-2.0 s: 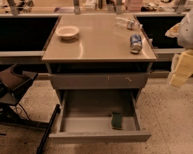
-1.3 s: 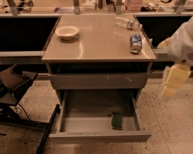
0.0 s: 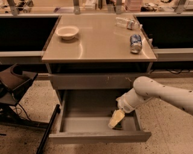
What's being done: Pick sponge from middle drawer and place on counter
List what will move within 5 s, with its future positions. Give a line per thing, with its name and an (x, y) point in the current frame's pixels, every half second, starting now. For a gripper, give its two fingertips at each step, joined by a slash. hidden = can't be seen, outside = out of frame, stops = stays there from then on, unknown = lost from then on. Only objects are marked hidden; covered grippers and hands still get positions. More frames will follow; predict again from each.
robot gripper with yellow fingers: (110, 126)/(117, 100) (109, 126)/(117, 100) (109, 125)/(119, 103) (110, 119)/(121, 102) (108, 118)/(119, 103) (104, 119)/(115, 104) (103, 121)/(114, 106) (103, 123)/(115, 109) (108, 126)/(120, 114) (107, 127)/(119, 115) (107, 127)/(119, 116)

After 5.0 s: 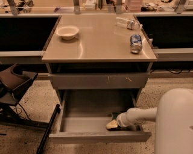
green and yellow sponge: (117, 121) (118, 120) (117, 120) (123, 104) (135, 88) (148, 73) (155, 67) (156, 62) (156, 52) (147, 42) (123, 32)
robot gripper with yellow fingers: (107, 127)/(119, 116) (110, 124)/(118, 118) (111, 124)/(117, 118) (116, 107)/(122, 102) (130, 89)/(135, 84) (143, 75)/(149, 69) (149, 68)/(155, 63) (152, 65)/(158, 56) (152, 57)/(156, 45) (144, 46)/(147, 34) (120, 33)/(125, 26)

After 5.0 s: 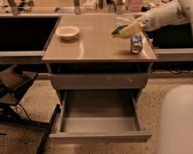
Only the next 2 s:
green and yellow sponge: (123, 32) (106, 32) (103, 41) (107, 44) (108, 44)
robot gripper with yellow fingers: (120, 33)/(125, 26) (104, 33)/(109, 27) (100, 42)/(105, 36) (106, 48)/(111, 39) (106, 48)/(111, 39)

